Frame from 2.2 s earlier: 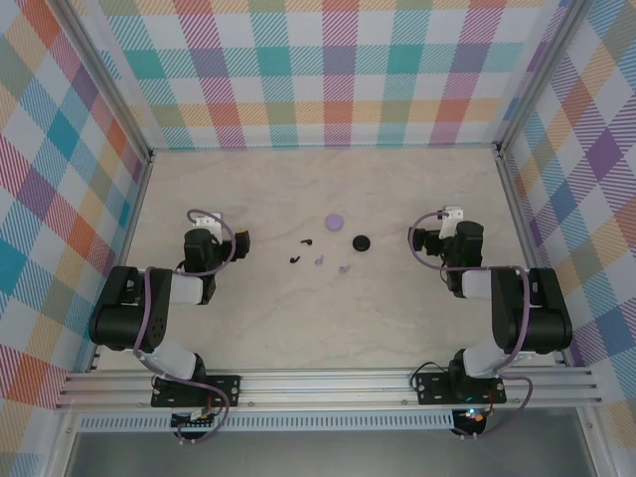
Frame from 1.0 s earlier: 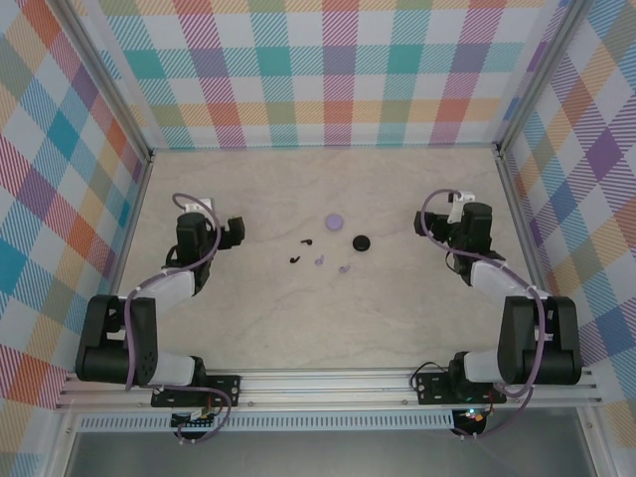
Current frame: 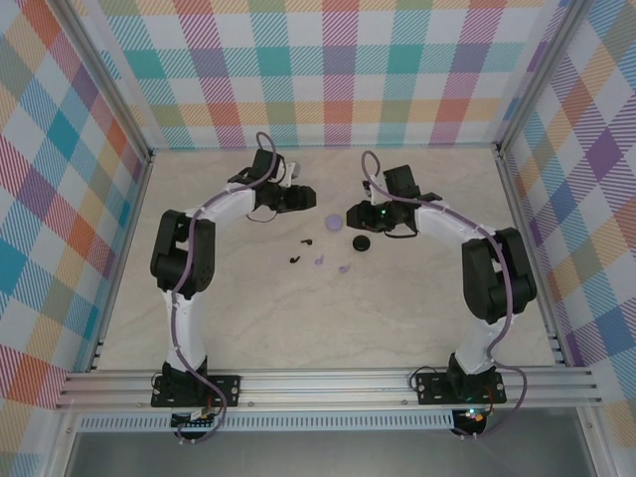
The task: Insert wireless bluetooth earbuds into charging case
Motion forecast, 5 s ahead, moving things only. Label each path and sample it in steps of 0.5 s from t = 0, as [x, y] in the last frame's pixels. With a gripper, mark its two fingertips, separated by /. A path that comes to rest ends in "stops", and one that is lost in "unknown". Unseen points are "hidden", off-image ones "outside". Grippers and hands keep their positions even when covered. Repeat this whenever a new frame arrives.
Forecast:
robot's left gripper: [301, 204]/[316, 203] [317, 205]/[329, 203] [325, 215]/[335, 213] [324, 223]/[333, 221] [317, 224]/[330, 221] [316, 221]/[328, 217] [318, 223]/[329, 218] [322, 224]/[331, 220] [326, 223]/[333, 218] [329, 221]/[333, 218] [324, 208]/[328, 206]
robot's right gripper: [348, 219]/[355, 220] [339, 219]/[344, 220] [337, 225]/[341, 226] [339, 220]/[343, 221] [339, 219]/[345, 220] [336, 217]/[342, 219] [337, 219]/[342, 221] [336, 218]/[340, 220] [336, 217]/[341, 219] [338, 217]/[343, 220] [353, 198]/[361, 202]

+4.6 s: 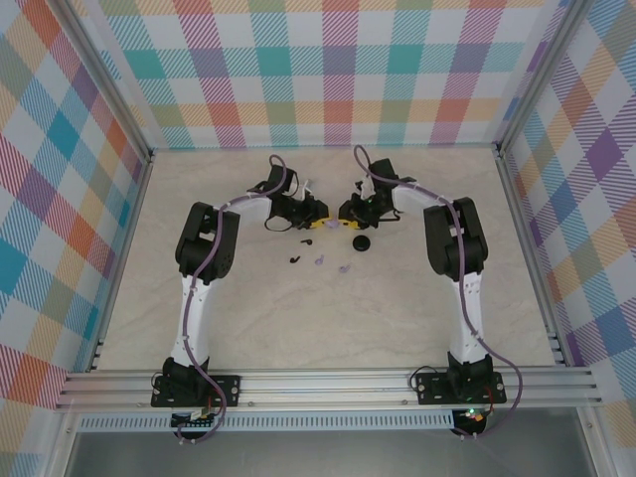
purple round charging case: [332, 222] [333, 209] [335, 196] [336, 186] [338, 187] [340, 189] [341, 192] [342, 195] stops
robot's left gripper: [329, 221]/[333, 219] [324, 201]/[327, 199] [327, 184]/[330, 184] [332, 184]/[335, 185] [337, 188]/[339, 189] [335, 188]/[340, 191] [337, 190]/[341, 192] [340, 193]/[342, 195] [342, 202]/[344, 203] stops
robot's right gripper: [339, 218]/[345, 221] [356, 190]/[363, 194] [350, 182]/[355, 182] [342, 188]/[346, 187] [341, 187]/[343, 186] [342, 186]/[343, 185] [341, 187]/[342, 186] [343, 189]/[345, 187] [343, 192]/[347, 190] stops

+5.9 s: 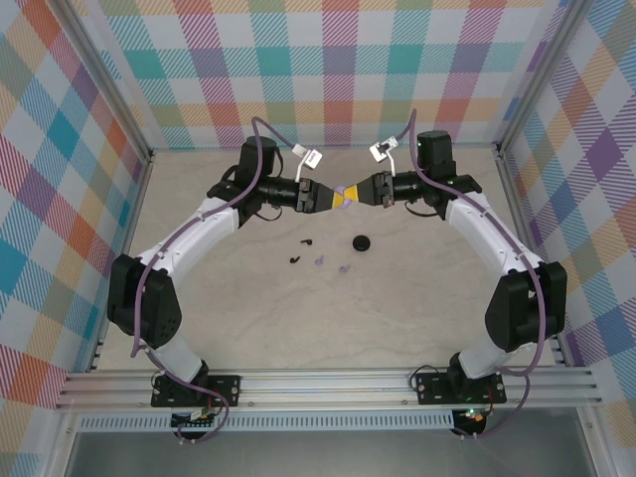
purple round charging case: [342, 198] [338, 195] [333, 194] [332, 196] [334, 200] [336, 201] [324, 207] [310, 222] [305, 229] stops
robot's left gripper: [341, 200]/[344, 202] [341, 199]/[343, 201] [329, 197]/[332, 201] [331, 197]/[334, 202] [334, 202]/[336, 207] [336, 205]/[338, 211] [321, 206]/[324, 211] [306, 225]/[308, 230] [304, 231]/[306, 235] stops
robot's right gripper: [346, 191]/[347, 190] [345, 191]/[349, 188] [349, 192]/[357, 188] [342, 196]/[350, 190] [340, 195]/[350, 189] [344, 189]/[356, 183] [359, 203]/[373, 200] [352, 248]/[357, 247] [348, 259]/[351, 258] stops

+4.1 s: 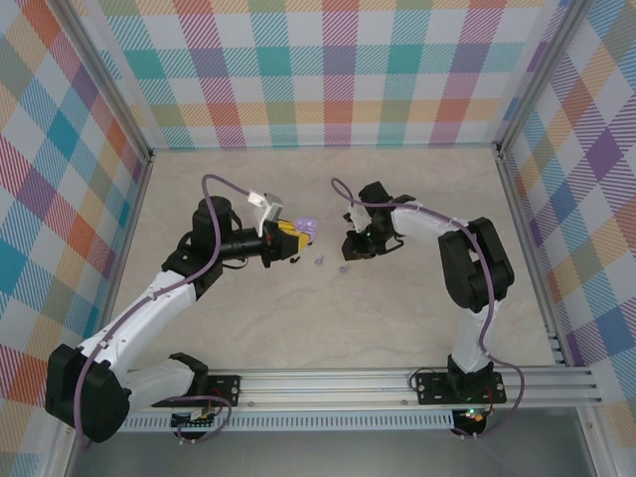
robot's right gripper: [346, 256]/[350, 256] [346, 261]/[349, 261] [346, 264]/[350, 263] [347, 272]/[351, 271] [344, 275]/[351, 274] [335, 265]/[348, 262] [335, 268]/[346, 265] [336, 268]/[345, 265] [337, 269]/[346, 266] [339, 269]/[345, 266] [342, 265]/[347, 264]

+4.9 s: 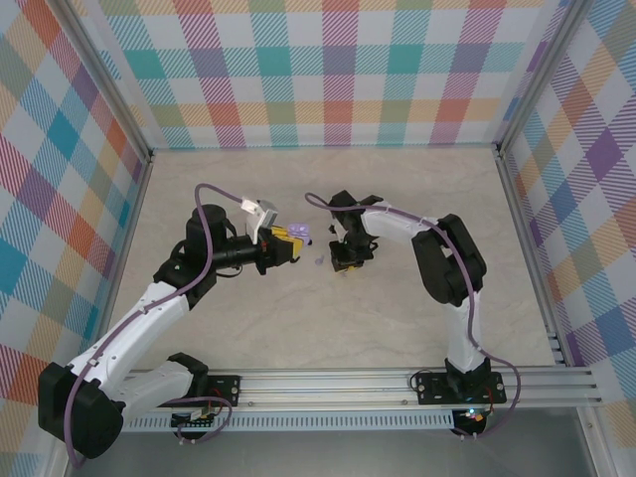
purple round charging case: [298, 235] [296, 234] [294, 233] [300, 227] [311, 220] stops
purple earbud: [344, 272] [345, 261] [347, 250] [342, 219] [336, 195] [330, 200] [325, 205] [320, 209] stops
robot's left gripper: [297, 237]/[300, 242] [294, 238]/[298, 241] [294, 235]/[298, 237] [299, 228]/[304, 230] [312, 222]/[316, 225] [319, 223]/[322, 227] [320, 223]/[323, 227] [319, 219]/[322, 223] stops
robot's right gripper: [341, 266]/[346, 265] [345, 255]/[350, 256] [345, 241]/[349, 242] [339, 208]/[342, 208] [338, 188]/[341, 187] [328, 189]/[331, 187] [323, 193]/[326, 191] [320, 198]/[324, 195] [321, 200]/[324, 197] [320, 202]/[324, 199] [319, 206]/[326, 201]

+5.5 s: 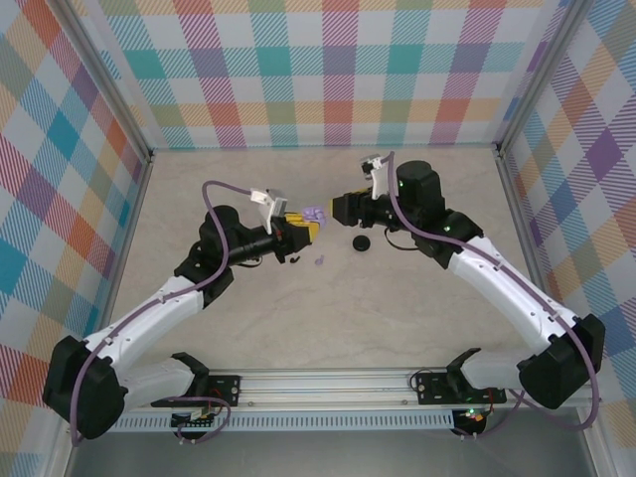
purple round charging case: [314, 219] [304, 223] stops
purple earbud: [319, 215] [309, 219] stops
robot's left gripper: [314, 221]/[317, 225] [304, 226]/[307, 231] stops
robot's right gripper: [332, 198]/[347, 193] [335, 211]/[350, 210] [320, 231]/[327, 230] [315, 246]/[319, 246] [319, 253]/[324, 252] [321, 254]/[325, 253] [323, 260]/[328, 259] [322, 267]/[327, 266] [316, 266]/[324, 264] [310, 259]/[322, 254] [313, 262]/[323, 258]

